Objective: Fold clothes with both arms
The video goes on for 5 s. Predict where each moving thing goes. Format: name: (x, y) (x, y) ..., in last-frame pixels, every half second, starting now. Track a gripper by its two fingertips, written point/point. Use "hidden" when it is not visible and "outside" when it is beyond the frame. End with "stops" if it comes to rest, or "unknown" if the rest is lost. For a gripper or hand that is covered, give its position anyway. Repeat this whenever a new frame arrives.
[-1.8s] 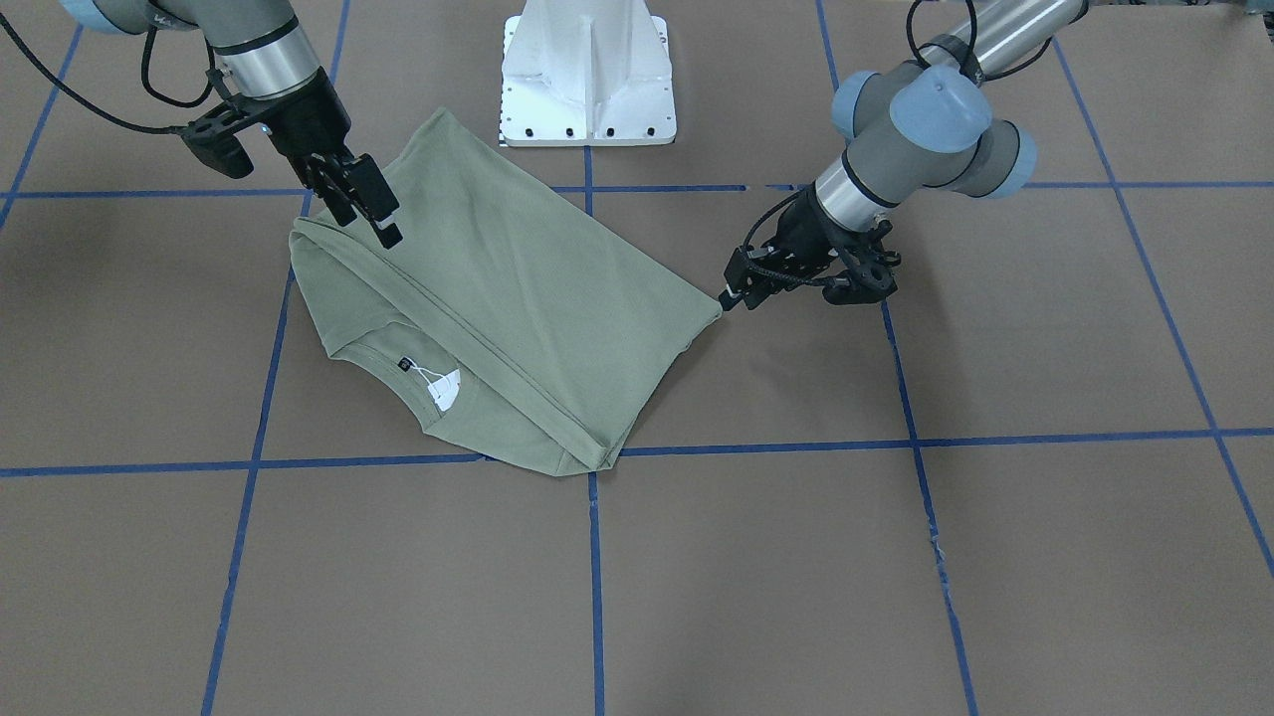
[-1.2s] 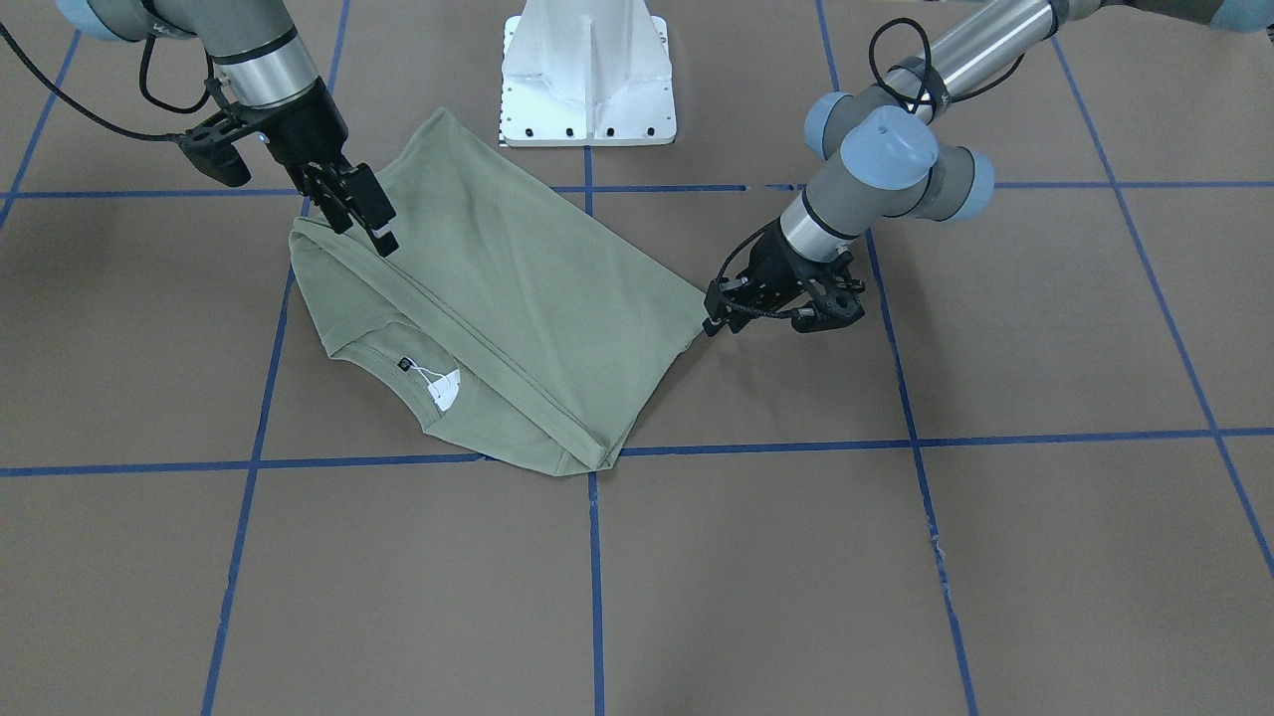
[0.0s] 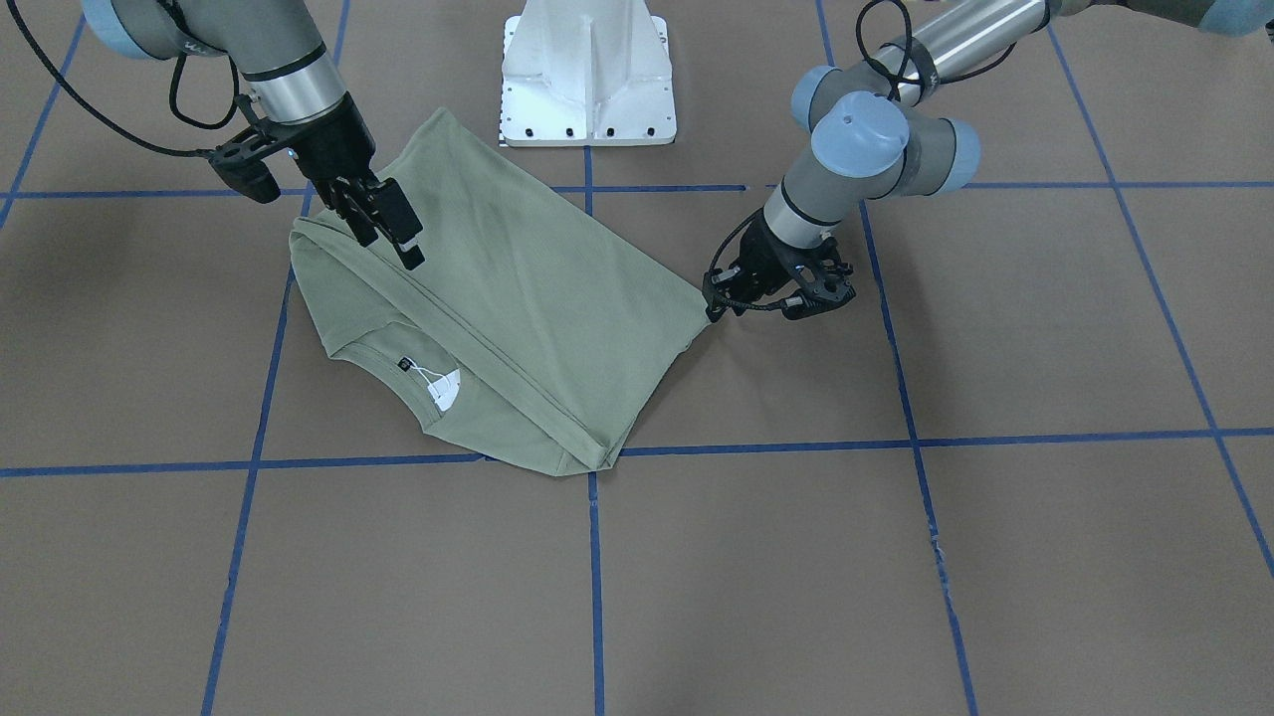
green t-shirt: (502, 304) (502, 304) (521, 314) (543, 324) (569, 384) (581, 411) stops
robot's left gripper: (733, 314)/(709, 320) (723, 311)/(705, 315) (724, 317)/(722, 318) (769, 431)/(767, 432) (730, 574)/(728, 574) (756, 602)/(748, 605) (781, 563)/(754, 569) (782, 530)/(753, 536) stops
robot's right gripper: (416, 269)/(373, 247) (416, 272)/(374, 250) (418, 278)/(376, 255) (430, 278)/(387, 256) (431, 275)/(389, 254) (445, 270)/(401, 250) (508, 256)/(452, 239) (526, 231)/(464, 227) (511, 229)/(494, 233) stops

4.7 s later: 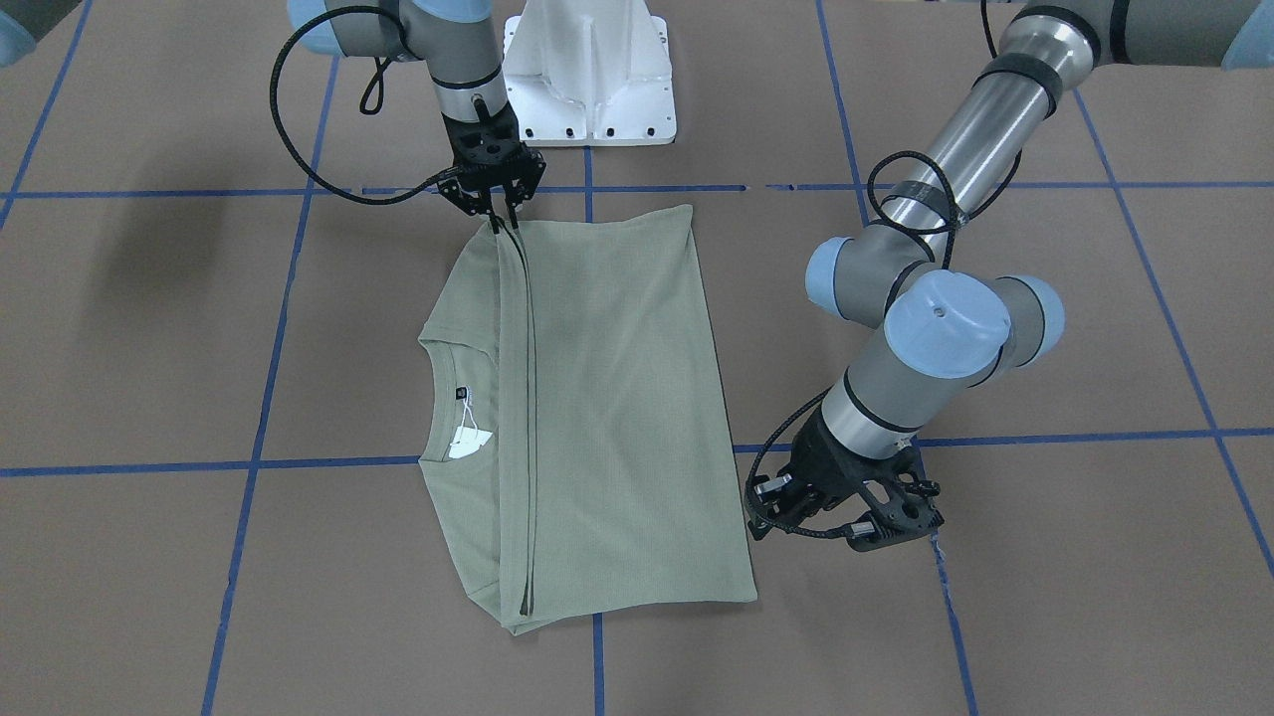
robot's left gripper: (783, 529)/(754, 535) (784, 529)/(756, 535) (783, 528)/(754, 534) (776, 520)/(747, 526) (775, 516)/(746, 522) (778, 516)/(749, 523) (782, 508)/(753, 513) (816, 480)/(788, 484) (824, 471)/(792, 475) (828, 461)/(793, 464) (826, 458)/(791, 461)
robot's right gripper: (512, 228)/(499, 232) (503, 233)/(503, 233) (469, 240)/(469, 240) (451, 235)/(451, 235) (446, 231)/(445, 231) (461, 226)/(437, 227) (474, 271)/(446, 272) (505, 371)/(431, 374) (518, 461)/(442, 467) (514, 479)/(439, 485) (469, 493)/(392, 502)

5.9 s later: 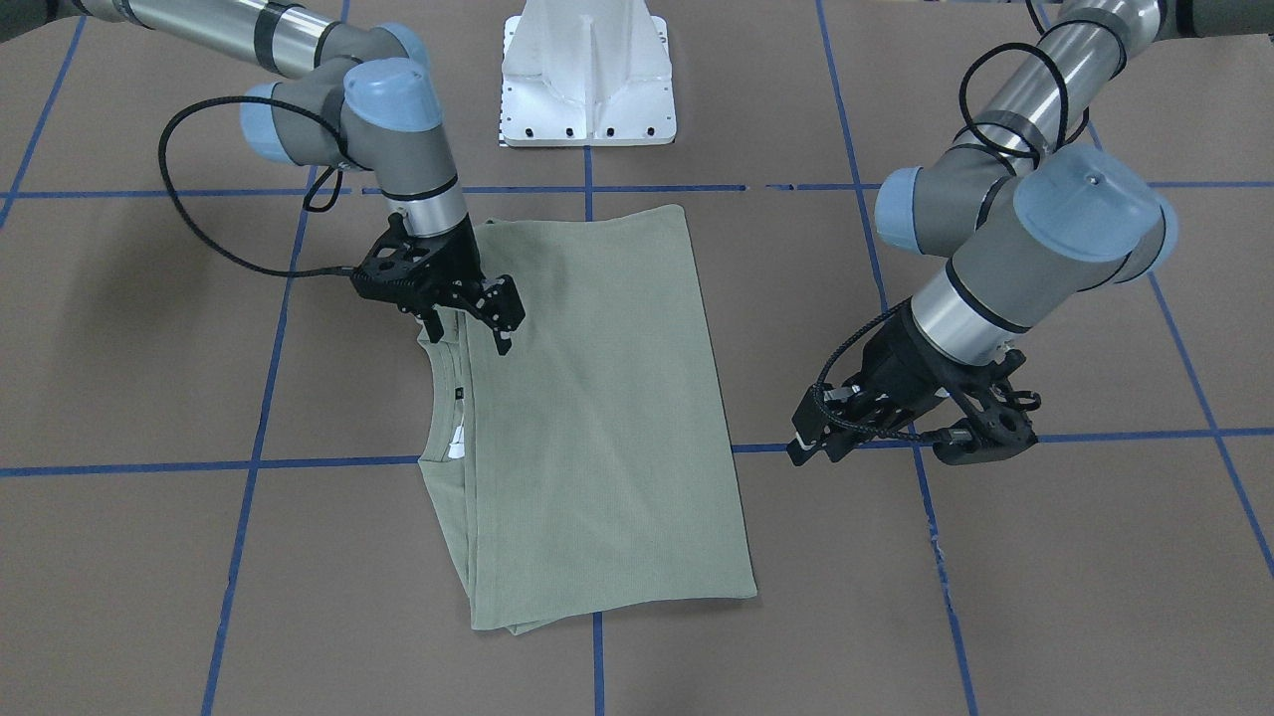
robot's left gripper: (827, 458)/(793, 461) (830, 458)/(796, 461) (830, 458)/(796, 460) (830, 458)/(796, 460) (830, 458)/(796, 460) (826, 453)/(792, 458) (745, 343)/(718, 351) (699, 257)/(675, 267) (701, 218)/(678, 229) (697, 206)/(674, 218) (693, 204)/(670, 216)
robot's right gripper: (506, 348)/(445, 335) (521, 285)/(470, 264) (507, 269)/(459, 245) (498, 269)/(457, 247) (482, 265)/(464, 256) (476, 251)/(474, 250) (478, 242)/(475, 241) (481, 236)/(478, 235) stops

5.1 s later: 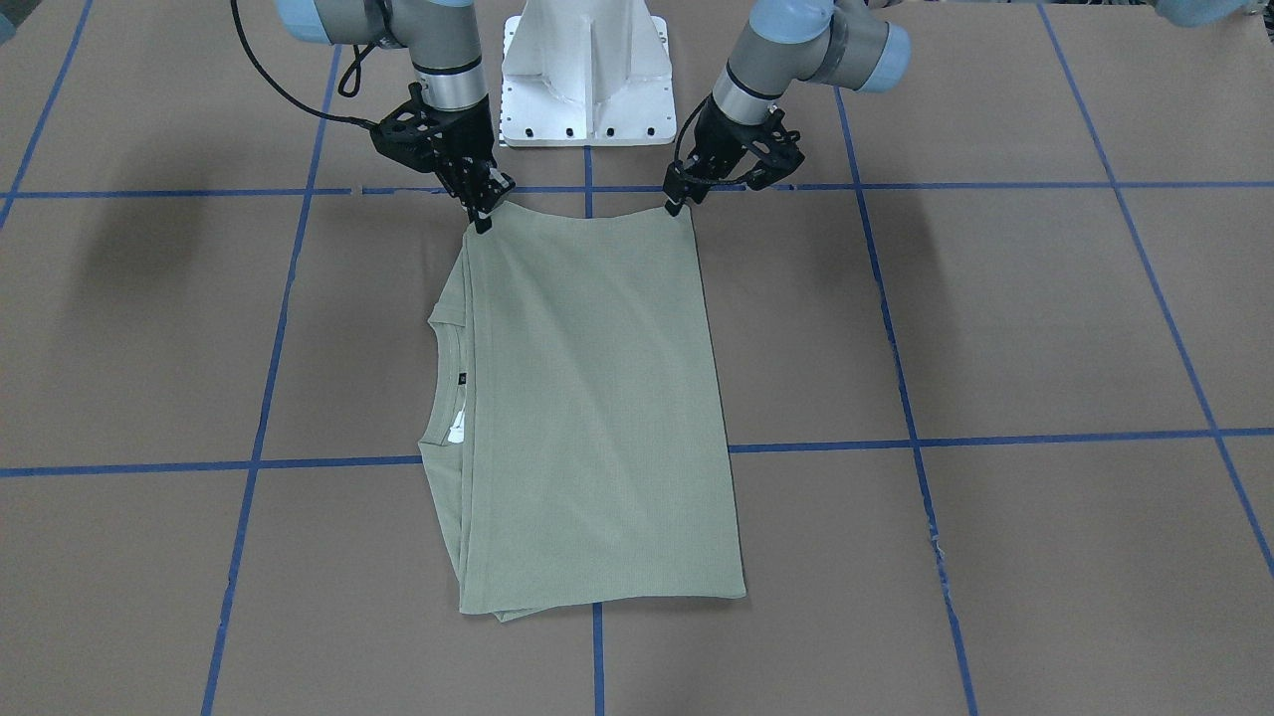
green t-shirt: (583, 414) (583, 414) (583, 405) (581, 378) (580, 352) (581, 358) (583, 384) (586, 411) (586, 422) stops
robot's left gripper: (693, 204)/(670, 216) (689, 208)/(669, 217) (682, 215)/(677, 217) (674, 184)/(673, 184) (655, 127)/(654, 127) (660, 206)/(659, 206) (691, 345)/(690, 345) (705, 407)/(704, 408) (743, 464)/(733, 468) (783, 501)/(761, 511) (832, 491)/(807, 496)
robot's right gripper: (483, 233)/(481, 231) (483, 233)/(481, 231) (484, 231)/(481, 230) (491, 218)/(488, 217) (496, 169)/(493, 168) (477, 204)/(475, 203) (471, 324)/(468, 322) (479, 417)/(476, 415) (471, 494)/(463, 488) (363, 584)/(307, 560) (289, 578)/(219, 550)

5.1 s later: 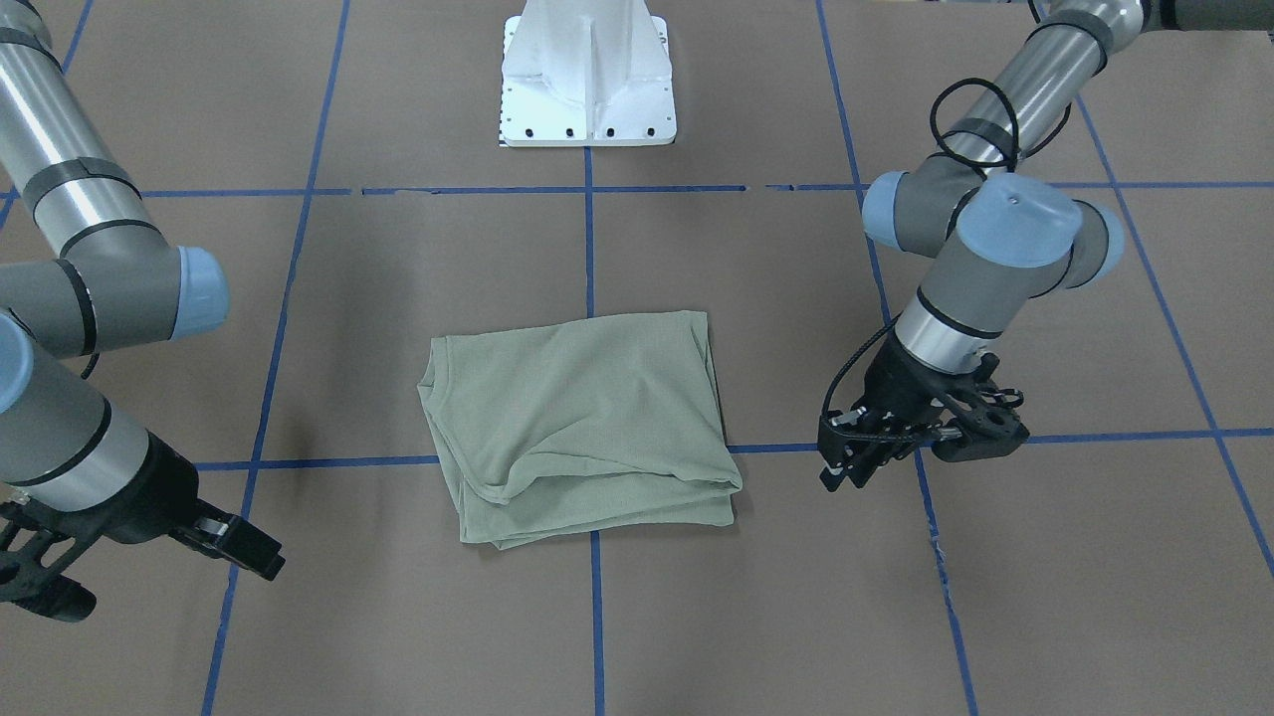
robot's left gripper: (847, 486)/(821, 490) (1001, 469)/(972, 465) (1237, 467)/(1184, 456) outside outside outside outside outside outside outside outside
robot's right gripper: (278, 572)/(209, 545) (118, 516)/(44, 503) outside outside outside outside outside outside outside outside outside

